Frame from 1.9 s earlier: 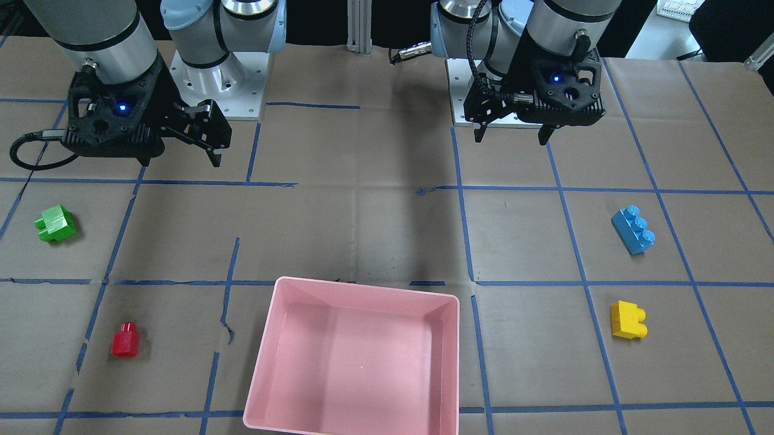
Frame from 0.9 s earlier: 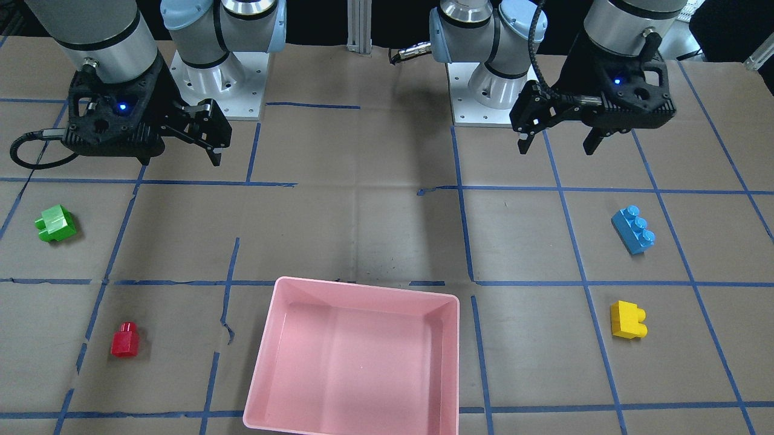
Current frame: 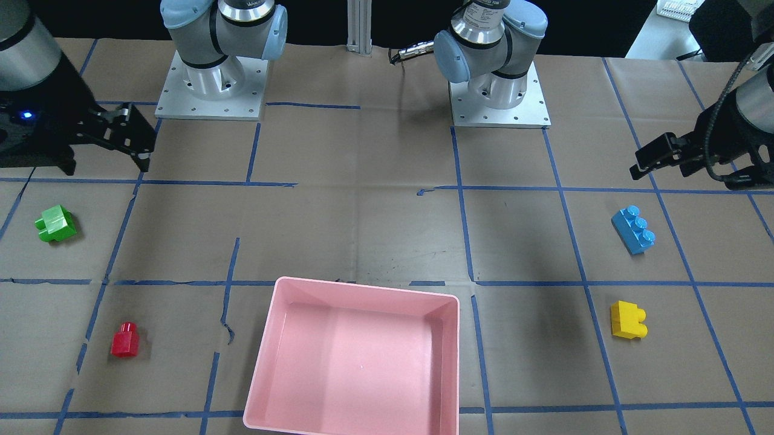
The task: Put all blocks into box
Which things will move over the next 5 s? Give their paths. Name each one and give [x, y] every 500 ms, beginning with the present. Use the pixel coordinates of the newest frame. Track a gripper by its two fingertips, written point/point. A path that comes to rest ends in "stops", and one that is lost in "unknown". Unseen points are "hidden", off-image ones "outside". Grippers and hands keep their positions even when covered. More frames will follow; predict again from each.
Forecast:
blue three-stud block: [634, 230] [634, 230] [634, 230] [634, 230] [636, 233] [640, 240] [618, 260] [524, 306] [428, 347] [401, 357] [397, 356]
green block: [56, 224] [56, 224] [56, 224] [56, 224] [56, 224] [56, 224] [56, 224] [57, 224] [58, 225] [46, 226] [28, 228]
robot's left gripper: [677, 172]/[631, 175] [681, 209]/[640, 208] [659, 217]/[621, 216] [655, 219]/[620, 217] [650, 224]/[622, 223] [647, 229]/[633, 229] [631, 252]/[614, 249] [537, 293]/[517, 288] [434, 332]/[413, 324] [457, 336]/[411, 323] [575, 338]/[523, 327]
robot's right gripper: [147, 168]/[79, 171] [51, 165]/outside outside [28, 189]/outside [63, 219]/[18, 245] [75, 217]/[35, 242] [79, 213]/[40, 238] [80, 215]/[46, 237] [77, 217]/[49, 236] [72, 217]/[47, 235] [55, 218]/[26, 235]

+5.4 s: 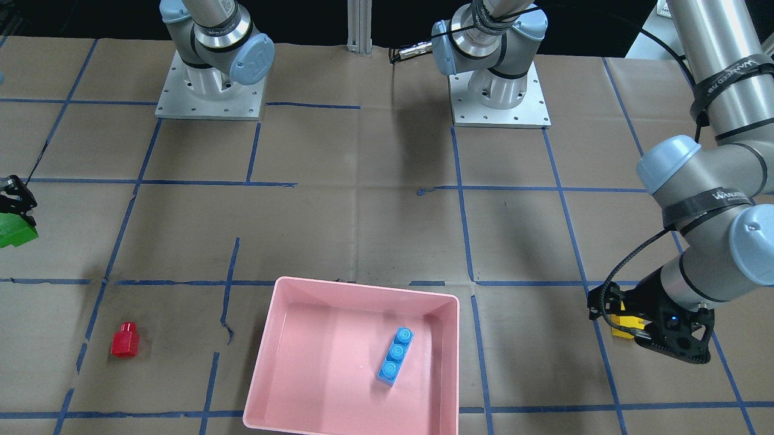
green block: [14, 230] [103, 255] [192, 279] [248, 313] [302, 347] [329, 364] stops
yellow block: [628, 319] [628, 319] [628, 319] [627, 320] [627, 321] [590, 329] [516, 343] [475, 357] [444, 369] [423, 378] [423, 378]
robot's left gripper: [642, 332]/[592, 316] [668, 324]/[622, 307] [654, 322]/[611, 307] [640, 320]/[615, 312] [630, 316]/[626, 315] [612, 319]/[608, 318] [527, 337]/[523, 337] [432, 334]/[427, 334] [434, 330]/[400, 332] [471, 287]/[418, 290] [521, 207]/[463, 207]
robot's right gripper: [36, 227]/[1, 244] [83, 248]/[41, 263] [209, 273]/[169, 284] [306, 321]/[269, 325] [330, 347]/[295, 348] [336, 340]/[284, 338] [264, 342]/[208, 345] [173, 342]/[118, 350] [150, 333]/[100, 340] [157, 326]/[110, 331] [146, 330]/[122, 333]

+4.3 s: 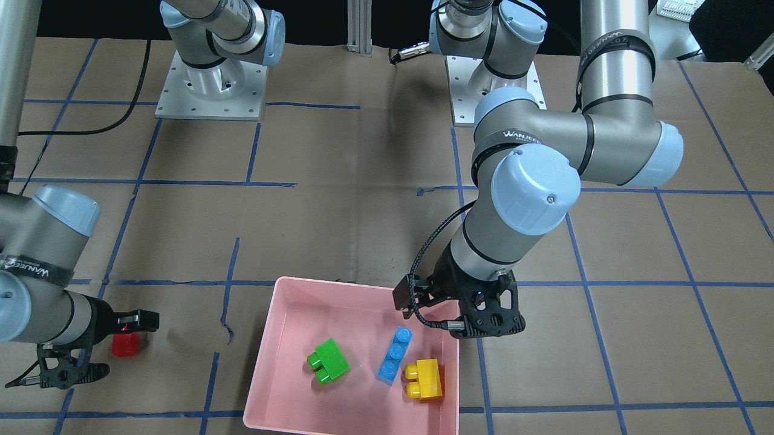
red block: [125, 340] [116, 345] [107, 350] [120, 351] [166, 350] [226, 350] [285, 351] [317, 344] [308, 325] [302, 313] [302, 313]
robot's left gripper: [457, 308]/[405, 312] [508, 229]/[452, 230] [543, 176]/[484, 173] [571, 144]/[514, 145] [573, 138]/[515, 139] [568, 138]/[510, 139] stops
robot's right gripper: [155, 327]/[108, 332] [153, 327]/[114, 332] [135, 335]/[117, 338] [115, 341]/[93, 344] [232, 328]/[210, 327] [332, 332]/[313, 329] [347, 346]/[306, 339] [332, 334]/[279, 325] [327, 321]/[274, 316] [309, 307]/[254, 309] [236, 245]/[174, 248]

